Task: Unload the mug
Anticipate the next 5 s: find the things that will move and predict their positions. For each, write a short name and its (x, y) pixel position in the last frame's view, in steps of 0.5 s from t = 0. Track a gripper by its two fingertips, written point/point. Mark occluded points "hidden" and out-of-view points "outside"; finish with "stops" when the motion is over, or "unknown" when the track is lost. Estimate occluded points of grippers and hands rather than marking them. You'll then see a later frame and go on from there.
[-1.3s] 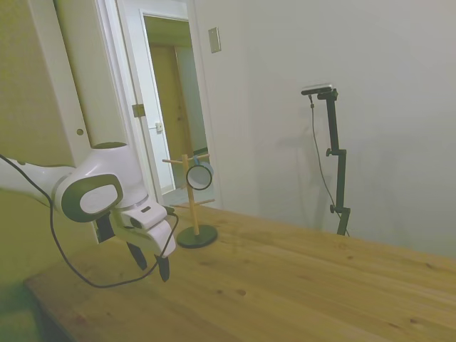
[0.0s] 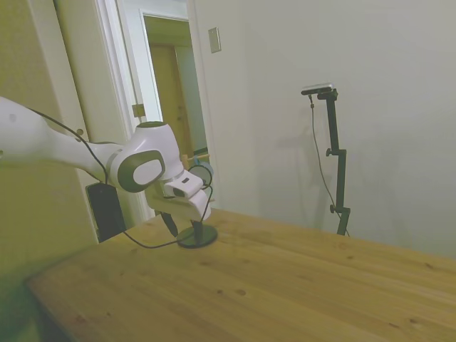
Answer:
gripper: (199, 240)/(178, 234) (209, 217)/(187, 214) (215, 194)/(193, 192) (215, 184)/(194, 183) (220, 172)/(199, 172) (227, 172)/(206, 172) (227, 174)/(206, 174) (222, 175)/(210, 175) (217, 176)/(212, 176) (214, 176)/(214, 176) (207, 175)/(207, 175)

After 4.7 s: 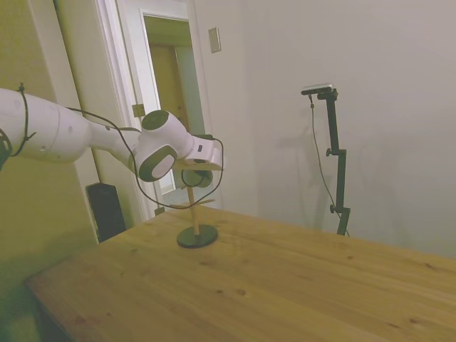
blue mug: (197, 175) (200, 173) (205, 177) (211, 185) (202, 222) (193, 260) (194, 269) (197, 272) (201, 275) stops
gripper: (210, 178)/(210, 178) (209, 174)/(209, 174) (218, 171)/(218, 171) (225, 186)/(225, 186) (202, 232)/(202, 232) (202, 269)/(202, 269) (212, 285)/(212, 285) (212, 286)/(212, 286) (211, 287)/(208, 284) (214, 283)/(203, 273) (213, 267)/(197, 254)

